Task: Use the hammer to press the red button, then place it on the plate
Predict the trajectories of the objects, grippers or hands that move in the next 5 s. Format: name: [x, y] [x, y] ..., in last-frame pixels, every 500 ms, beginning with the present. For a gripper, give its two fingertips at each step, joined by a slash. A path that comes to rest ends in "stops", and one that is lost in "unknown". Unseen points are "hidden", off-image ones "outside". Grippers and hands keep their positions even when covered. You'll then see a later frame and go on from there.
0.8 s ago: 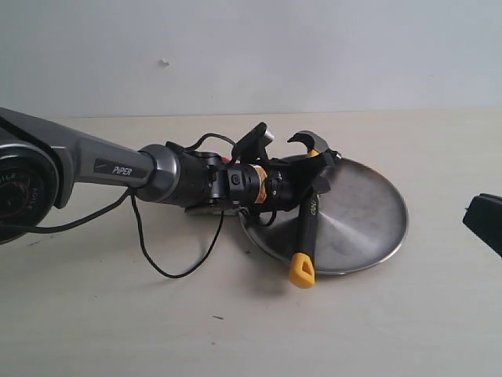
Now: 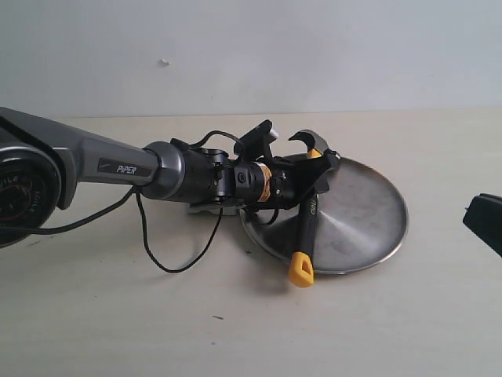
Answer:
black and yellow hammer: [309, 210] [319, 217] [328, 223] stops
robot's left gripper: [318, 190]/[328, 185] [315, 193]/[340, 181] [341, 147]/[366, 135] [368, 81]/[368, 81] [161, 83]/[162, 83] [26, 108]/[27, 108] [10, 226]/[11, 226] outside outside outside outside

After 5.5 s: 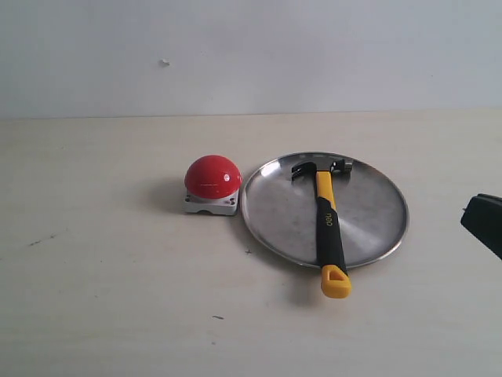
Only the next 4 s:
robot's right gripper: [462, 205]/[462, 205] outside outside outside outside stops

